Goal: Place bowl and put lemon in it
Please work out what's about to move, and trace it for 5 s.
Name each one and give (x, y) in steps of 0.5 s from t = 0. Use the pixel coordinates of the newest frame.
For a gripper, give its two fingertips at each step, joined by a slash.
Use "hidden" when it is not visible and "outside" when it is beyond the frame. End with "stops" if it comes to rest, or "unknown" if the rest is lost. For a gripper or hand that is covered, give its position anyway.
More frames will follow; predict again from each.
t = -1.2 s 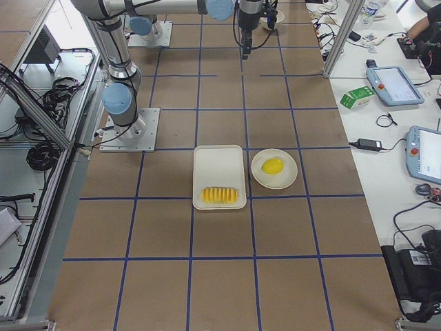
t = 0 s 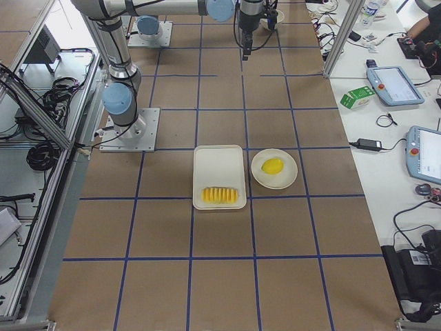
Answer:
yellow lemon: (272, 166) (272, 166) (272, 166) (272, 166) (272, 166) (272, 166) (272, 167) (271, 164) (270, 143) (270, 122) (268, 102)
right gripper: (245, 61)/(245, 55) (246, 63)/(246, 58) (254, 81)/(253, 74) (266, 107)/(265, 100) (277, 135)/(276, 126) (280, 167)/(278, 158) (279, 171)/(278, 162) (278, 172)/(277, 163) (276, 151)/(275, 142) (274, 129)/(273, 120) (272, 109)/(271, 100)

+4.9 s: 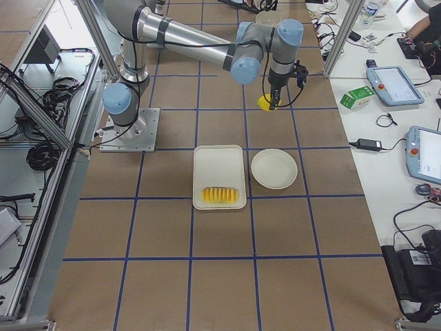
cream bowl: (267, 21) (260, 36) (252, 52) (244, 68) stops
yellow lemon: (269, 103) (266, 92) (263, 80) (260, 69) (257, 65) (252, 61) (247, 59) (244, 64) (242, 68) stops
right gripper: (272, 110)/(271, 101) (269, 99)/(268, 90) (265, 88)/(265, 79) (261, 76)/(261, 68) (258, 72)/(258, 64) (254, 67)/(254, 60) (249, 65)/(249, 58) (246, 69)/(246, 62) (244, 73)/(244, 65) (245, 73)/(245, 64) (248, 69)/(248, 61)
left gripper: (266, 13)/(266, 11) (258, 29)/(258, 26) (250, 44)/(250, 42) (243, 60)/(243, 57) outside outside outside outside outside outside outside

